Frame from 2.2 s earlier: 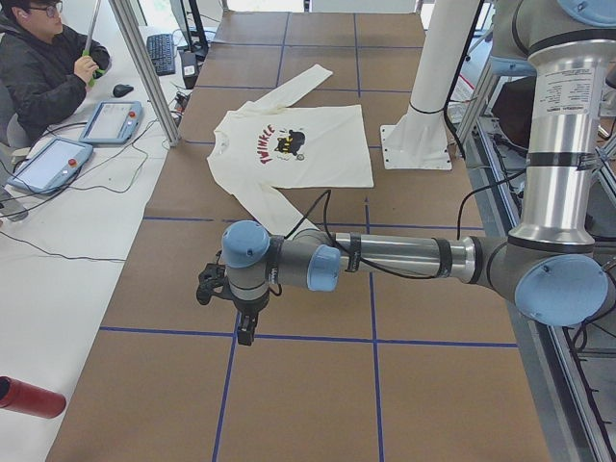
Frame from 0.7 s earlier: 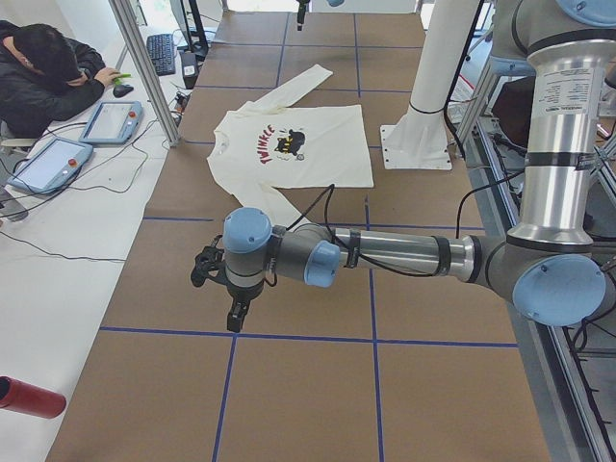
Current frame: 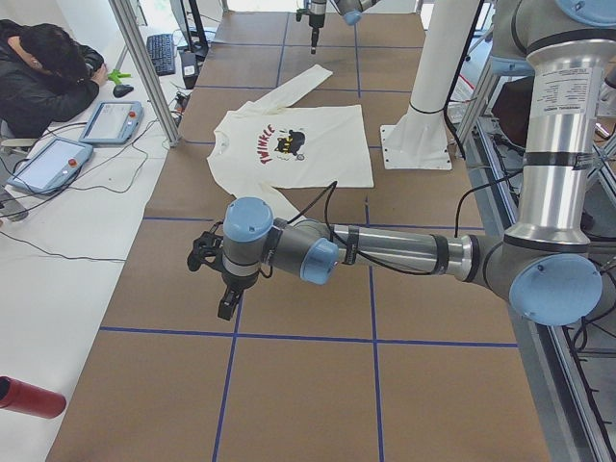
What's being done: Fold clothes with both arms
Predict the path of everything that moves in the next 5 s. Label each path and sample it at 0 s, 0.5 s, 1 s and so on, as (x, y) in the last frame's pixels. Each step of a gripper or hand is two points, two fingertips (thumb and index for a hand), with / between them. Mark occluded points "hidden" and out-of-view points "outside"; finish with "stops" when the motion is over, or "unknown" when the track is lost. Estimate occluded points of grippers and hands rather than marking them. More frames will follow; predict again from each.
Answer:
robot's right gripper: (313, 54)/(314, 47) (324, 71)/(323, 62) (325, 72)/(324, 64) (325, 73)/(324, 64) (325, 73)/(325, 68) (325, 72)/(325, 70) (322, 69)/(322, 69) (301, 77)/(301, 77) (259, 93)/(259, 93) (239, 123)/(239, 123) (255, 153)/(254, 153)

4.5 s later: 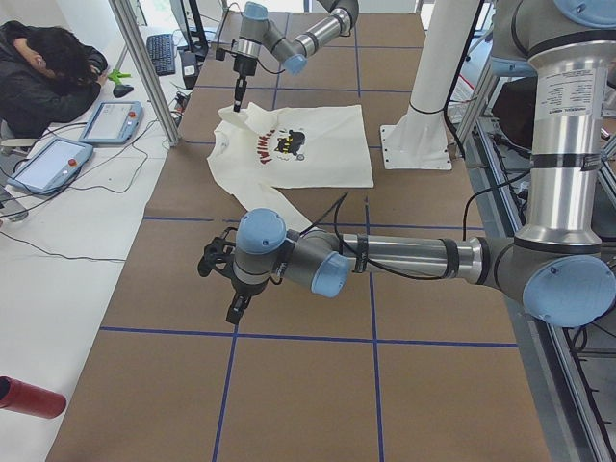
robot's left gripper: (236, 317)/(252, 286) (237, 318)/(252, 287) (237, 320)/(252, 289) (249, 307)/(254, 275) (296, 276)/(290, 248) (331, 262)/(319, 240) (337, 268)/(325, 247) (336, 271)/(324, 251) (335, 273)/(324, 254) stops
robot's right gripper: (239, 122)/(239, 122) (254, 153)/(254, 153) (258, 161)/(257, 156) (259, 152)/(260, 142) (262, 111)/(263, 99) (273, 80)/(272, 68) (276, 76)/(275, 65) stops

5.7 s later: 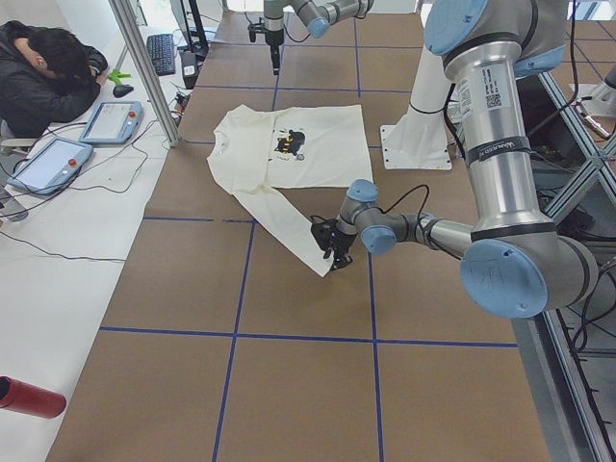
cream long-sleeve shirt: (287, 160) (287, 159) (287, 159) (286, 155) (286, 152) stops
robot's left gripper: (331, 269)/(326, 258) (329, 262)/(327, 259) (326, 243)/(326, 243) (292, 205)/(292, 205) (264, 136)/(264, 135) (250, 76)/(250, 75) (255, 89)/(255, 88) (262, 98)/(260, 90) (266, 110)/(263, 91) (280, 136)/(280, 117) (298, 153)/(301, 134)
robot's right gripper: (277, 75)/(275, 64) (277, 75)/(276, 64) (280, 74)/(278, 63) (295, 66)/(294, 55) (307, 58)/(306, 47) (309, 57)/(308, 46) (308, 57)/(308, 46) (308, 57)/(307, 47) (307, 60)/(307, 50) (316, 82)/(318, 73) (339, 104)/(341, 95)

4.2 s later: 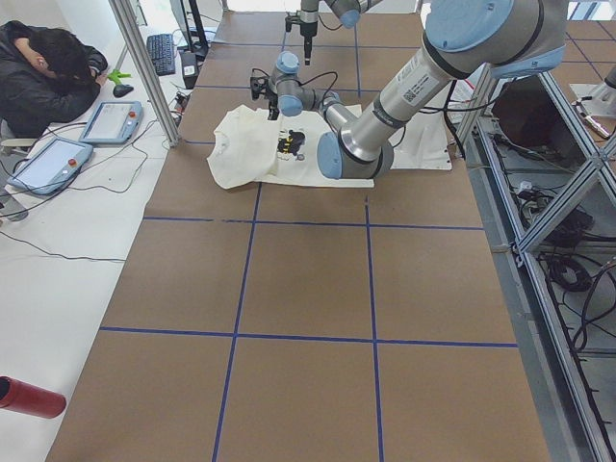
robot's left gripper: (271, 122)/(268, 103) (290, 144)/(291, 125) (300, 157)/(303, 138) (300, 158)/(303, 139) (300, 158)/(303, 139) (301, 158)/(304, 139) (307, 166)/(307, 147) (345, 180)/(340, 161) (372, 188)/(365, 171) (375, 190)/(369, 174) (374, 192)/(368, 178)
robot's right gripper: (308, 68)/(309, 58) (326, 93)/(328, 84) (347, 109)/(349, 99) (354, 111)/(355, 100) (356, 111)/(357, 101) (357, 109)/(357, 108) (356, 106)/(356, 106) (356, 101)/(356, 100) stops

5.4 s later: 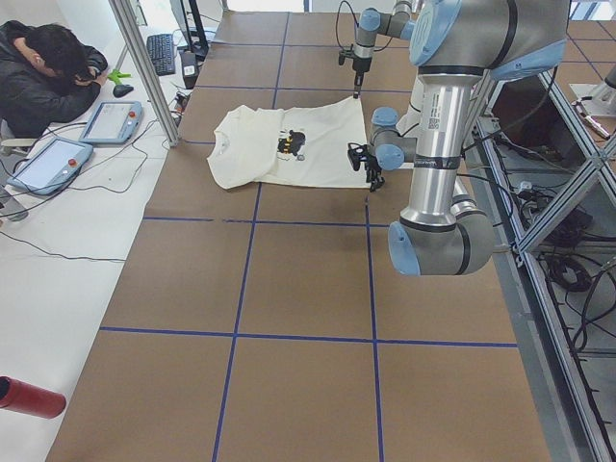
cream long-sleeve shirt: (291, 145) (291, 145) (292, 145) (293, 143) (296, 142) (302, 141) (307, 140) (294, 141) (286, 142) stops
robot's left gripper: (373, 192)/(368, 181) (371, 189)/(369, 185) (370, 185)/(370, 184) (372, 173)/(372, 172) (385, 152)/(385, 151) (389, 149)/(389, 149) (363, 149)/(363, 148) (327, 149)/(327, 148) (301, 149)/(301, 149) (282, 158)/(282, 157) (263, 169)/(263, 168)
robot's right gripper: (355, 99)/(356, 99) (355, 98)/(355, 98) (354, 97)/(354, 97) (354, 91)/(354, 91) (372, 79)/(372, 78) (375, 76)/(375, 76) (346, 74)/(346, 74) (314, 71)/(314, 71) (290, 70)/(290, 70) (274, 74)/(274, 74) (264, 83)/(264, 83)

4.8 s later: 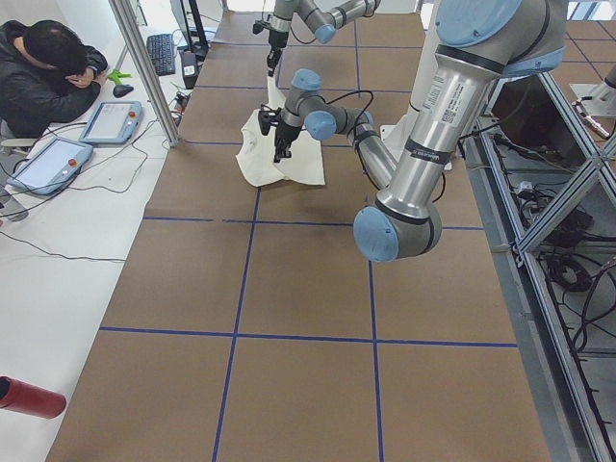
cream long-sleeve shirt: (282, 142) (280, 142) (280, 143) (280, 144) (280, 145) (280, 145) (280, 145) (283, 144) (297, 137) (311, 130) (322, 125)
hand on the left: (75, 76)/(66, 79) (80, 74)/(73, 77) (83, 77)/(77, 80) (86, 80)/(80, 83) outside outside outside (78, 78)/(70, 82) stops
robot's left gripper: (271, 166)/(270, 165) (258, 169)/(258, 168) (253, 174)/(253, 173) (253, 176)/(253, 175) (254, 178)/(252, 167) (257, 173)/(253, 154) (260, 171)/(257, 152) (261, 171)/(258, 152) (261, 170)/(258, 150) (262, 167)/(259, 148) (264, 163)/(261, 143)
robot's right gripper: (268, 79)/(268, 79) (262, 86)/(262, 86) (256, 93)/(256, 93) (255, 95)/(255, 95) (256, 96)/(260, 93) (283, 96)/(288, 89) (306, 109)/(308, 101) (307, 111)/(309, 104) (311, 107)/(311, 107) (332, 102)/(332, 102) (373, 93)/(373, 93)

